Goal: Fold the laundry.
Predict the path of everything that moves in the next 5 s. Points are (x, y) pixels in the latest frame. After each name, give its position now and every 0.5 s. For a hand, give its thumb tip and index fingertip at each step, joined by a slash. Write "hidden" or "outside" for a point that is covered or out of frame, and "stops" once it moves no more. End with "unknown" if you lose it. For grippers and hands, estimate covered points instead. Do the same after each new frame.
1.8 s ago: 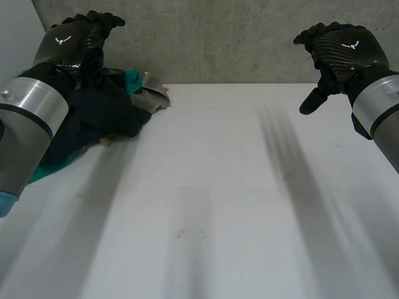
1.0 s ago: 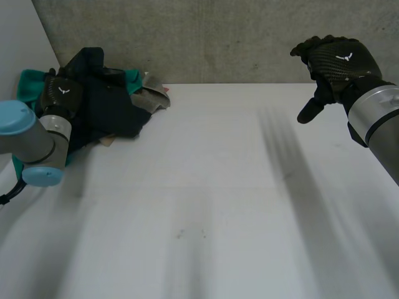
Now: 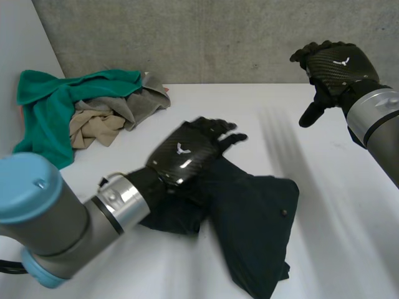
dark shorts: (226, 211) (226, 211) (230, 225) (237, 235) (243, 221) (241, 165) (215, 36) (200, 136) (196, 156) stops
left robot hand: (206, 201)/(246, 136) (150, 218)/(171, 162) (141, 210)/(153, 178) (153, 186)/(165, 168) (163, 146)/(176, 124) (165, 85)/(179, 61) (137, 28)/(145, 17) (149, 153)/(166, 103) (137, 184)/(147, 132) (134, 187)/(142, 155) (132, 182)/(141, 159)
right robot hand: (303, 123)/(291, 59) (279, 176)/(265, 148) (279, 229)/(264, 215) (301, 209)/(274, 174) (287, 158)/(261, 124) (268, 103)/(255, 90) (313, 28)/(304, 23) (279, 166)/(263, 140) (276, 197)/(260, 152) (271, 203)/(258, 157) (273, 181)/(261, 154)

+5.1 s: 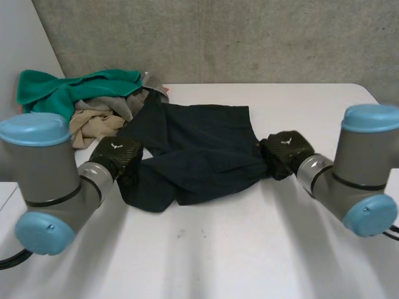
dark shorts: (196, 154) (212, 176) (229, 197) (229, 197) (229, 197) (228, 196) (226, 197) (226, 197) (229, 197) (232, 193) (237, 172)
left robot hand: (132, 181)/(140, 159) (131, 176)/(148, 139) (130, 172)/(156, 120) (148, 175)/(170, 141) (158, 169)/(171, 150) (150, 170)/(162, 153) (137, 174)/(153, 135) (138, 183)/(155, 144) (148, 196)/(165, 169) (159, 198)/(175, 177) (173, 154)/(187, 113)
right robot hand: (274, 175)/(262, 153) (293, 203)/(278, 182) (312, 230)/(294, 212) (313, 233)/(295, 214) (316, 235)/(299, 216) (314, 227)/(297, 206) (313, 226)/(295, 205) (315, 220)/(297, 200) (318, 211)/(303, 192) (320, 196)/(306, 174) (313, 154)/(301, 115)

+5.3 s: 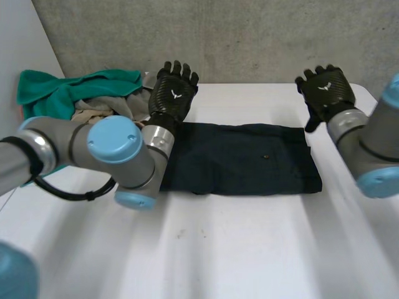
dark shorts: (240, 159) (240, 160) (236, 160) (227, 160) (223, 168) (220, 173) (219, 174) (243, 161) (286, 138) (332, 119) (372, 121)
left robot hand: (181, 128)/(195, 75) (171, 148)/(186, 90) (159, 157)/(174, 96) (152, 156)/(165, 95) (176, 176)/(187, 122) (195, 185)/(213, 129) (204, 176)/(245, 106) (208, 173)/(257, 99) (207, 175)/(256, 102) (206, 176)/(254, 104) (204, 176)/(251, 105)
right robot hand: (309, 129)/(298, 80) (326, 159)/(315, 125) (291, 178)/(279, 156) (207, 181)/(192, 161) (236, 181)/(219, 146) (258, 186)/(242, 140) (270, 196)/(258, 147) (294, 182)/(285, 138) (328, 150)/(319, 119) (365, 124)/(359, 103) (398, 123)/(398, 101)

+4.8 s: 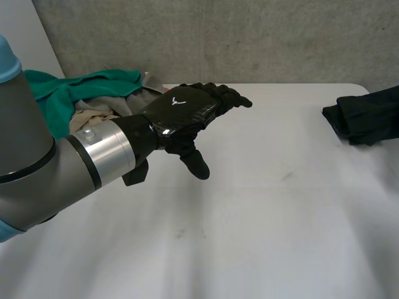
dark shorts: (372, 117) (372, 125) stops
green towel: (61, 113) (61, 113) (61, 113) (61, 113) (61, 113) (61, 113) (93, 128) (174, 164) (206, 178) (205, 177) (203, 172)
left robot hand: (204, 176)/(251, 105) (193, 171)/(236, 103) (134, 146)/(163, 95) (75, 122)/(89, 87) (44, 98)/(49, 64) (52, 93)/(56, 55) (86, 114)/(98, 84) (165, 138)/(187, 82) (153, 151)/(175, 95) (121, 170)/(147, 131) (121, 171)/(144, 141)
right robot hand: (398, 123)/(398, 101) outside outside outside (279, 197)/(249, 142) (286, 195)/(258, 140) (291, 192)/(265, 138) (300, 182)/(275, 128) (287, 205)/(259, 151) (268, 229)/(236, 182) (279, 202)/(258, 173)

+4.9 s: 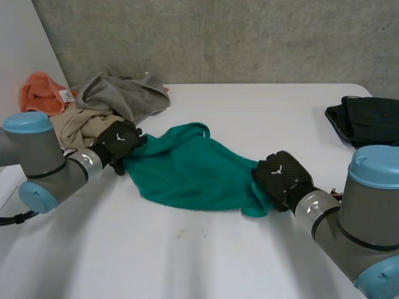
green towel: (201, 173) (207, 169) (229, 134) (232, 137) (218, 153) (203, 154) (196, 154) (217, 167) (241, 126) (220, 81) (218, 145)
left robot hand: (121, 173)/(146, 140) (123, 164)/(138, 145) (101, 121)/(117, 96) (132, 133)/(144, 110) (150, 128)/(163, 106) (153, 112)/(166, 85) (157, 107)/(169, 79) (157, 126)/(168, 101) (138, 95)/(146, 83) (126, 70)/(136, 57) (144, 173)/(157, 141)
right robot hand: (276, 204)/(255, 176) (290, 192)/(271, 164) (358, 102)/(342, 74) (331, 100)/(324, 57) (321, 121)/(317, 81) (308, 150)/(298, 98) (280, 163)/(268, 128) (282, 162)/(266, 141) (323, 92)/(304, 77) (318, 69)/(303, 57) (292, 177)/(278, 146)

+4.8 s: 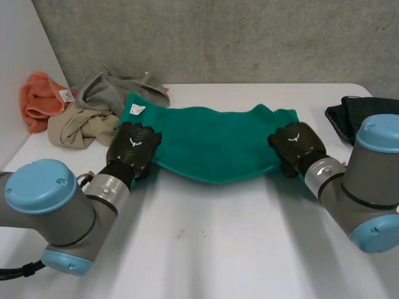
green towel: (216, 144) (220, 146) (224, 149) (228, 151) (219, 151) (226, 149) stops
left robot hand: (145, 174)/(158, 142) (143, 172)/(155, 140) (141, 169)/(153, 139) (139, 167)/(151, 137) (139, 187)/(152, 154) (118, 183)/(125, 145) (132, 194)/(142, 157) (141, 197)/(152, 164) (142, 189)/(152, 164) (138, 185)/(147, 164) (148, 185)/(158, 158)
right robot hand: (287, 173)/(272, 143) (299, 184)/(286, 151) (311, 195)/(301, 160) (324, 206)/(315, 168) (335, 173)/(327, 151) (360, 161)/(353, 141) (358, 168)/(350, 147) (356, 173)/(348, 152) (356, 175)/(348, 154) (355, 177)/(347, 155) (357, 182)/(345, 159)

